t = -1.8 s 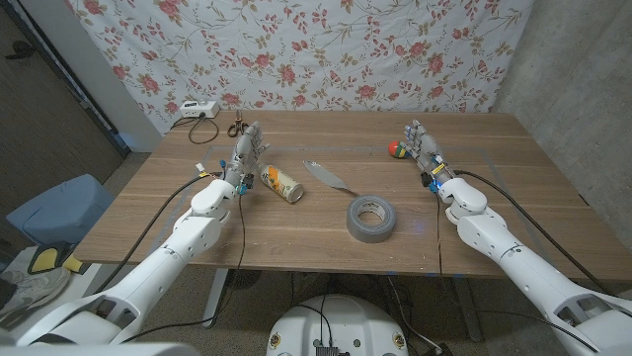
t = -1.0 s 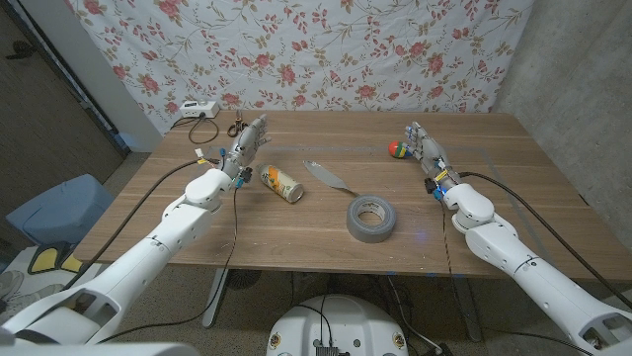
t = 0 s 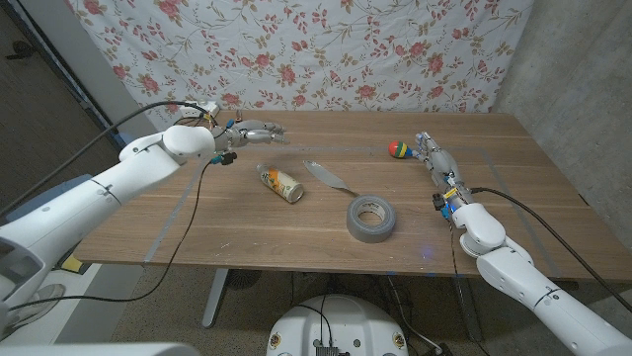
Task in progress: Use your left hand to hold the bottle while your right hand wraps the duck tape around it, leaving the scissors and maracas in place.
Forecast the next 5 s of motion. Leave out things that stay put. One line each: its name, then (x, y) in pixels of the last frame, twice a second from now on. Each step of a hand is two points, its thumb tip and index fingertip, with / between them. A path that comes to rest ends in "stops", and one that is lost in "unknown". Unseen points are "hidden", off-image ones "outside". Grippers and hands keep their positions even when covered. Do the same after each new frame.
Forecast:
cream and orange bottle: (281, 184) (281, 184) (281, 184) (281, 184) (281, 184) (283, 184) (283, 183) (286, 181) (291, 179) (296, 177) (299, 174)
left robot hand: (283, 141)/(286, 130) (278, 155)/(280, 138) (273, 159)/(281, 145) (268, 162)/(281, 151) (264, 167)/(281, 159) (265, 177)/(279, 169) (266, 186)/(277, 174) (272, 190)/(278, 173) (281, 191)/(282, 170) (290, 192)/(287, 168) (294, 189)/(290, 166)
right robot hand: (413, 153)/(418, 135) (414, 154)/(422, 139) (418, 156)/(426, 141) (422, 158)/(429, 142) (425, 159)/(433, 143) (426, 158)/(433, 142) (427, 155)/(433, 139) (427, 154)/(432, 137) stops

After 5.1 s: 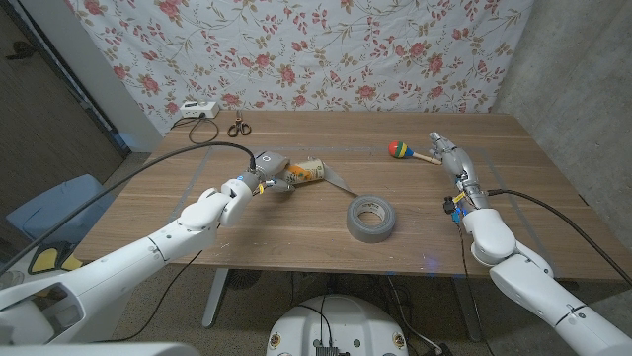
cream and orange bottle: (299, 173) (299, 157) (297, 146) (296, 138) (296, 134) (294, 132) (291, 132) stops
gray duct tape roll: (371, 219) (371, 219) (371, 219) (371, 219) (371, 219) (371, 219) (371, 219) (371, 219) (382, 220) (388, 207) (390, 181)
left robot hand: (294, 188)/(290, 165) (291, 171)/(290, 149) (293, 161)/(287, 138) (293, 154)/(285, 129) (293, 150)/(283, 125) (293, 148)/(281, 123) (291, 149)/(278, 123) stops
right robot hand: (430, 150)/(431, 134) (422, 154)/(417, 144) (406, 172)/(413, 165) (395, 186)/(409, 180) (390, 196)/(405, 189) (384, 203)/(398, 195) (379, 207)/(393, 200) (378, 213)/(393, 207) (387, 212)/(400, 200) (393, 200)/(404, 185) (397, 178)/(404, 158)

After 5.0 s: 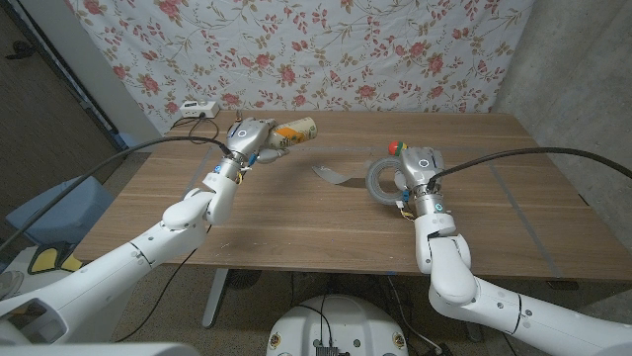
cream and orange bottle: (289, 133) (287, 133) (288, 133) (297, 133) (311, 132) (320, 135) (325, 136) (323, 136) (325, 143) (327, 149) (329, 150)
gray duct tape roll: (390, 181) (390, 163) (392, 149) (390, 136) (387, 125) (384, 111) (382, 101) (384, 97) (378, 92) (365, 90) (355, 94)
left robot hand: (288, 151)/(276, 125) (287, 151)/(275, 125) (289, 151)/(275, 125) (297, 150)/(284, 124) (309, 149)/(297, 123) (319, 152)/(307, 124) (323, 153)/(312, 126) (322, 153)/(311, 126) (320, 159)/(314, 132) (320, 164)/(317, 137) (321, 164)/(319, 137)
right robot hand: (397, 178)/(404, 158) (397, 158)/(405, 137) (399, 145)/(408, 124) (398, 131)/(408, 110) (395, 120)/(403, 97) (393, 112)/(399, 82) (390, 102)/(396, 70) (393, 98)/(398, 66) (386, 94)/(387, 59) (372, 92)/(366, 54) (361, 95)/(351, 58)

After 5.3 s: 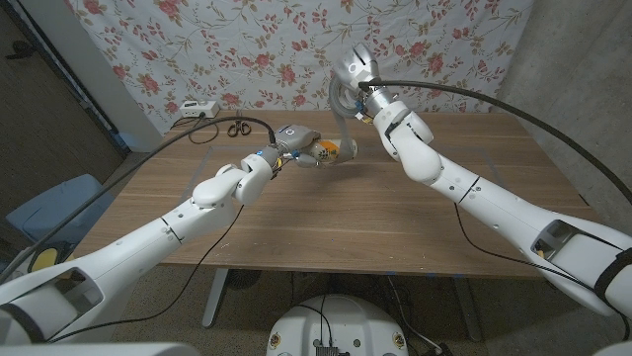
cream and orange bottle: (330, 150) (330, 146) (330, 142) (329, 135) (327, 121) (324, 107) (323, 105) (317, 102) (315, 120) (314, 144) (315, 149)
gray duct tape roll: (350, 96) (353, 101) (356, 107) (357, 110) (356, 109) (357, 106) (357, 105) (356, 106) (358, 105) (362, 104) (365, 107)
left robot hand: (322, 163)/(320, 136) (323, 160)/(321, 132) (325, 156)/(321, 127) (326, 150)/(321, 118) (326, 136)/(317, 103) (325, 123)/(312, 90) (325, 122)/(312, 87) (326, 116)/(313, 85) (324, 112)/(309, 77) (321, 108)/(304, 69) (315, 104)/(296, 68)
right robot hand: (355, 97)/(344, 61) (357, 101)/(344, 71) (359, 106)/(345, 80) (359, 109)/(344, 86) (358, 108)/(344, 85) (358, 106)/(347, 82) (359, 105)/(348, 81) (358, 105)/(349, 82) (360, 104)/(351, 82) (364, 104)/(355, 81) (367, 107)/(357, 84)

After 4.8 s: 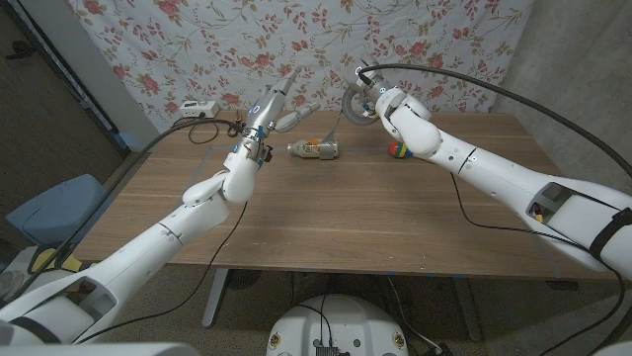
cream and orange bottle: (315, 149) (315, 149) (315, 149) (316, 150) (317, 153) (318, 154) (319, 156) (319, 156) (321, 156) (326, 159) (341, 163)
gray duct tape roll: (362, 104) (368, 111) (380, 122) (388, 143) (391, 160) (392, 169) (394, 172) (393, 170) (389, 165) (383, 156) (375, 146)
left robot hand: (319, 106)/(300, 67) (309, 102)/(289, 69) (301, 99)/(278, 74) stops
right robot hand: (364, 104)/(355, 81) (370, 112)/(358, 88) (381, 121)/(375, 97) (389, 137)/(384, 115) (391, 151)/(389, 132) (392, 160)/(392, 141) (396, 164)/(396, 145) (397, 163)/(399, 145) (393, 159)/(398, 142) (386, 150)/(394, 136) (381, 140)/(390, 128)

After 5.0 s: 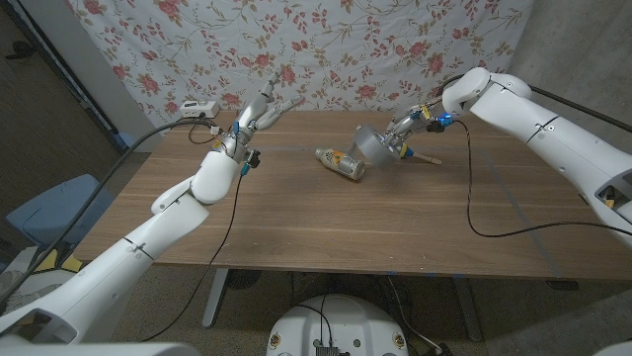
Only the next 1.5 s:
right robot hand: (381, 140)/(390, 128) (378, 136)/(389, 123) (375, 139)/(382, 120) (379, 135)/(380, 114)

